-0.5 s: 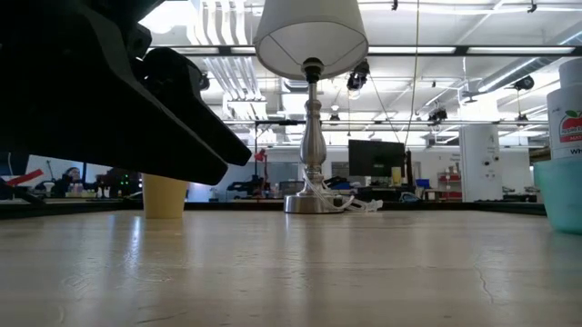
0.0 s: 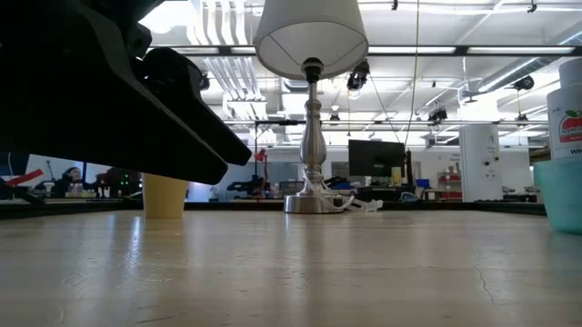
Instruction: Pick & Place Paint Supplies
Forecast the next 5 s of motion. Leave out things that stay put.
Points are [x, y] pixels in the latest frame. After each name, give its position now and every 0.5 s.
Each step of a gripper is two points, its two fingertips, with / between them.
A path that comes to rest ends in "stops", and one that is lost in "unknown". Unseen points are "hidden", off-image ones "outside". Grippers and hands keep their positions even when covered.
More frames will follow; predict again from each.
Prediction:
left gripper: [223, 175]/[248, 158] [222, 176]/[248, 158] [222, 176]/[248, 159] [229, 165]/[250, 146] [280, 36]/[285, 29] [261, 43]/[263, 39] [255, 86]/[257, 82] [262, 115]/[263, 111] [263, 119]/[266, 115] stops
right gripper: outside outside outside outside outside [422, 47]/[427, 50] [423, 76]/[428, 78] [426, 104]/[432, 107] [428, 110]/[434, 113] stops

